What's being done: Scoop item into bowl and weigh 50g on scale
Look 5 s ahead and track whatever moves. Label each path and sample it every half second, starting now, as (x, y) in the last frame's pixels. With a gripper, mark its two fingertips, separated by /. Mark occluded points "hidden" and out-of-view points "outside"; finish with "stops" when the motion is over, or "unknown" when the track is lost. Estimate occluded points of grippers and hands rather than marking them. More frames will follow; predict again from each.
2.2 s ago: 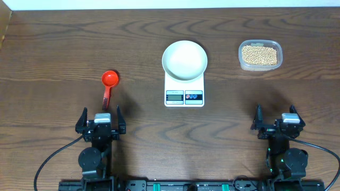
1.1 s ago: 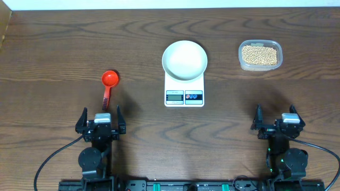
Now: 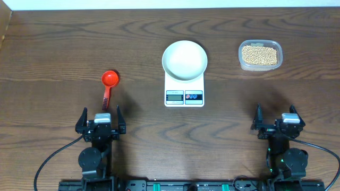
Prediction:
robot's left gripper: (87, 109)/(117, 108) (87, 109)/(117, 108) (87, 109)/(117, 108) (87, 109)/(117, 108) (87, 109)/(117, 108) (87, 109)/(117, 108) (85, 109)/(115, 107) (85, 109)/(115, 107) (80, 103)/(111, 100) (74, 77)/(106, 74) (73, 54)/(105, 52)

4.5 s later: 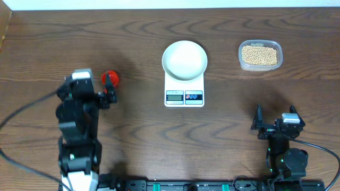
robot's left gripper: (74, 77)/(106, 74) (73, 54)/(105, 52) (66, 43)/(94, 38) (76, 54)/(100, 45) (81, 78)/(104, 69) (92, 93)/(110, 87) (103, 97)/(115, 93) (105, 98)/(115, 94) (95, 77)/(108, 73) (97, 77)/(110, 75) (99, 81)/(111, 80)

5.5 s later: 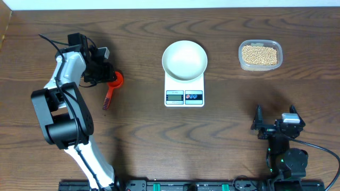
red measuring scoop: (112, 88) (112, 88) (115, 86) (113, 62) (115, 38) (126, 12) (141, 1) (152, 1) (156, 0) (160, 6) (163, 16)
robot's left gripper: (106, 79)/(115, 78) (108, 81)/(116, 80) (111, 81)/(112, 80) (108, 73)/(109, 73) (96, 22)/(96, 21) (114, 6)/(114, 5) outside outside outside (159, 12)/(158, 11) (160, 26)/(160, 25)
robot's right gripper: (258, 105)/(289, 106) (258, 105)/(289, 106) (258, 105)/(289, 106) (258, 105)/(289, 106) (258, 105)/(289, 106) (259, 105)/(290, 106) (257, 95)/(289, 91) (256, 41)/(282, 25) (215, 14)/outside (195, 22)/(203, 11) (186, 22)/(196, 19)

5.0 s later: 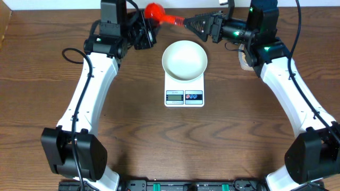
red measuring scoop: (163, 16) (167, 29) (172, 38) (173, 42) (173, 43) (173, 43) (174, 42) (198, 34) (239, 24) (268, 27) (274, 30)
robot's left gripper: (160, 26)/(160, 25) (164, 39)/(164, 38) (168, 49)/(168, 48) (168, 52)/(168, 51) (168, 52)/(168, 51) (168, 52)/(168, 51) (169, 59)/(167, 44) (169, 55)/(168, 37) (165, 33)/(175, 21) (167, 61)/(174, 59) (167, 54)/(168, 53)
robot's right gripper: (186, 22)/(196, 19) (190, 31)/(196, 31) (187, 38)/(191, 39) (181, 43)/(185, 43) (182, 46)/(185, 46) (184, 46)/(184, 46) (184, 45)/(184, 45) (197, 37)/(197, 37) (251, 30)/(251, 30) (274, 32)/(274, 32) (278, 33)/(278, 33)

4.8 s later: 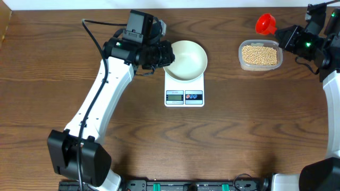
red measuring scoop: (272, 29) (276, 32) (280, 37) (278, 41) (274, 43) stops
robot's left gripper: (172, 57)/(173, 57) (159, 44)/(160, 44) (154, 43)/(155, 43) (158, 54)/(159, 54) (194, 95)/(195, 95) (194, 101)/(195, 101) (187, 93)/(187, 93) stops
robot's right gripper: (276, 33)/(276, 33) (280, 36)/(280, 36) (283, 40)/(283, 40) (281, 45)/(281, 45) (277, 46)/(277, 46) stops

